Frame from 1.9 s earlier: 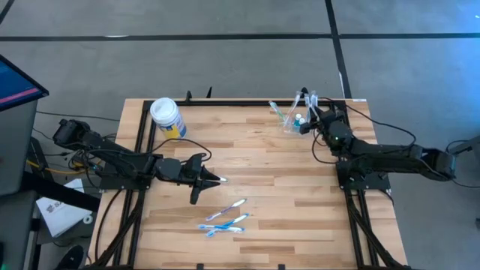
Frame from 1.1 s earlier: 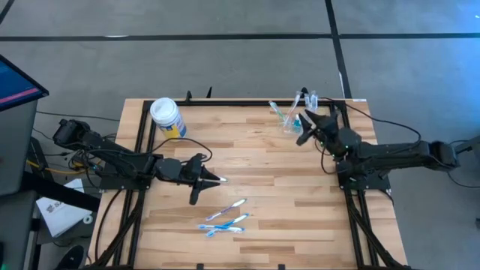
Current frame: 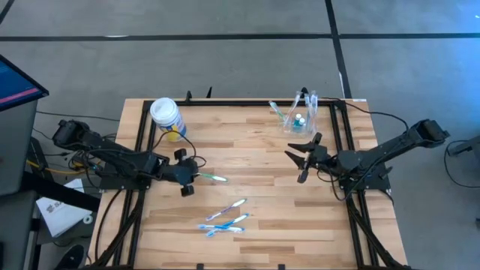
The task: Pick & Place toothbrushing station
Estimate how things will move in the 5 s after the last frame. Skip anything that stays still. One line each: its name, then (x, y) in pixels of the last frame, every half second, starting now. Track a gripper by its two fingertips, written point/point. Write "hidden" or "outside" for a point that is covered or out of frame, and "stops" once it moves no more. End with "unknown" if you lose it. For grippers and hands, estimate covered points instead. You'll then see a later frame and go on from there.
green and white toothbrush: (209, 176) (209, 176) (209, 176) (208, 176) (216, 181) (225, 176) (233, 172) (237, 165) stops
robot's left gripper: (198, 170)/(199, 174) (189, 168)/(191, 177) (187, 170)/(189, 178) (186, 175)/(187, 179) (193, 180)/(194, 181) (207, 179)/(207, 180) (214, 177)/(214, 177) (218, 172)/(218, 172) stops
robot's right gripper: (285, 151)/(288, 145) (285, 151)/(288, 145) (285, 151)/(288, 145) (285, 151)/(288, 145) (285, 151)/(287, 146) (274, 157)/(276, 151) (257, 168)/(259, 161) (247, 175)/(248, 168) (237, 171)/(237, 165) (232, 172)/(234, 162) (227, 169)/(227, 164)

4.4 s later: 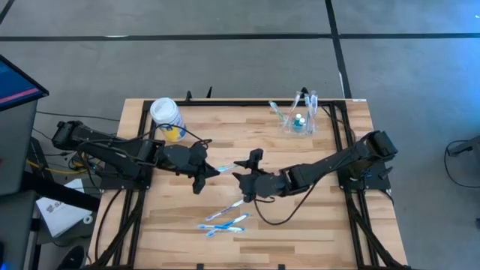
green and white toothbrush: (237, 165) (237, 165) (238, 165) (238, 165) (241, 162) (251, 157) (267, 143) (282, 128) (293, 116) (295, 111) (290, 113)
robot's left gripper: (220, 173)/(220, 173) (220, 173)/(220, 173) (220, 173)/(220, 173) (220, 172)/(220, 173) (219, 168)/(220, 172) (217, 169)/(217, 172) (217, 167)/(218, 171) (222, 170)/(223, 174) (228, 179)/(229, 182) stops
robot's right gripper: (233, 173)/(235, 163) (227, 169)/(228, 164) (227, 168)/(227, 166) (228, 168)/(228, 168) (230, 166)/(230, 166) (237, 157)/(237, 157) (256, 139)/(256, 139) (272, 119)/(272, 119) (284, 105)/(284, 105) (289, 99)/(289, 99) (284, 105)/(284, 104)

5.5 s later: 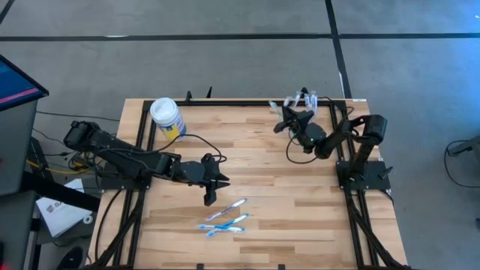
robot's left gripper: (229, 180)/(230, 184) (229, 182)/(229, 186) (228, 183)/(229, 187) (228, 183)/(229, 187) (224, 184)/(225, 188) (213, 201)/(214, 205) (205, 222)/(205, 227) (200, 227)/(199, 231) (198, 225)/(196, 233) (198, 225)/(197, 232) (197, 229)/(197, 229)
robot's right gripper: (283, 106)/(284, 105) (280, 108)/(284, 107) (280, 110)/(287, 107) (280, 111)/(289, 107) (276, 122)/(283, 117) (270, 133)/(276, 127) (269, 135)/(274, 129) stops

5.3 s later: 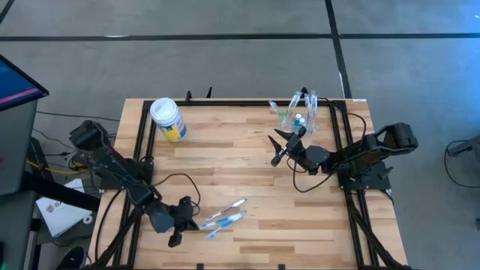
blue and white toothbrush: (221, 221) (224, 200) (233, 180) (237, 170) (238, 166) (238, 166) (238, 167) (240, 165) (248, 160) (264, 145) (279, 126)
robot's left gripper: (198, 230)/(198, 230) (205, 214)/(205, 214) (220, 191)/(220, 191) (223, 178)/(223, 178) (224, 177)/(224, 177) (224, 178)/(224, 178) (224, 178)/(224, 178) (224, 178)/(224, 179) (221, 174)/(221, 177) (221, 176)/(220, 180) (221, 179)/(221, 182)
robot's right gripper: (269, 135)/(274, 130) (268, 136)/(273, 131) (258, 147)/(261, 140) (248, 163)/(250, 155) (242, 172)/(244, 164) (229, 176)/(230, 168) (228, 172)/(228, 171) (229, 172)/(229, 172) (236, 162)/(236, 162) (253, 138)/(253, 138) (270, 116)/(270, 116)

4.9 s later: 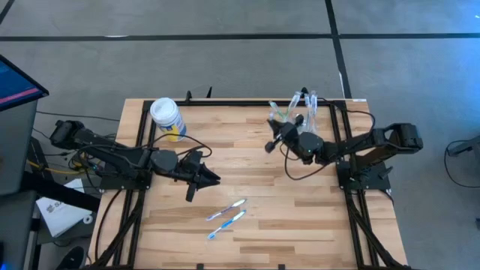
blue and white toothbrush: (277, 129) (284, 118) (287, 114) (289, 113) (292, 116) stops
robot's left gripper: (220, 179)/(220, 182) (219, 179)/(219, 183) (218, 182)/(218, 186) (218, 182)/(218, 186) (218, 182)/(218, 185) (218, 181)/(218, 185) (218, 181)/(218, 185) (218, 182)/(218, 185) (218, 182)/(218, 185) (218, 182)/(218, 185) (216, 191)/(215, 194)
robot's right gripper: (268, 119)/(268, 119) (275, 109)/(276, 109) (282, 104)/(282, 104) (284, 105)/(284, 105) (288, 110)/(288, 109) (288, 111)/(290, 110) (286, 113)/(288, 112) (284, 114)/(289, 111) (286, 111)/(295, 107) (286, 118)/(294, 112) (275, 146)/(280, 138)

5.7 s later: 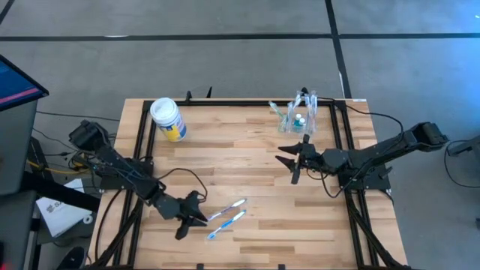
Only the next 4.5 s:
purple and white toothbrush: (227, 209) (227, 209) (227, 209) (227, 209) (227, 209) (227, 208) (224, 206) (226, 195) (234, 180) (245, 170)
robot's left gripper: (207, 222)/(206, 225) (206, 223)/(205, 226) (203, 220)/(202, 225) (202, 218)/(202, 225) (204, 215)/(205, 222) (204, 217)/(204, 218) (205, 220)/(205, 220) (212, 206)/(212, 206) (221, 187)/(221, 187) (232, 178)/(232, 178)
robot's right gripper: (276, 156)/(278, 148) (276, 156)/(278, 150) (276, 156)/(278, 150) (276, 156)/(278, 150) (276, 156)/(278, 150) (276, 156)/(278, 150) (276, 156)/(278, 150) (276, 157)/(278, 151) (275, 161)/(276, 155) (268, 165)/(269, 159)

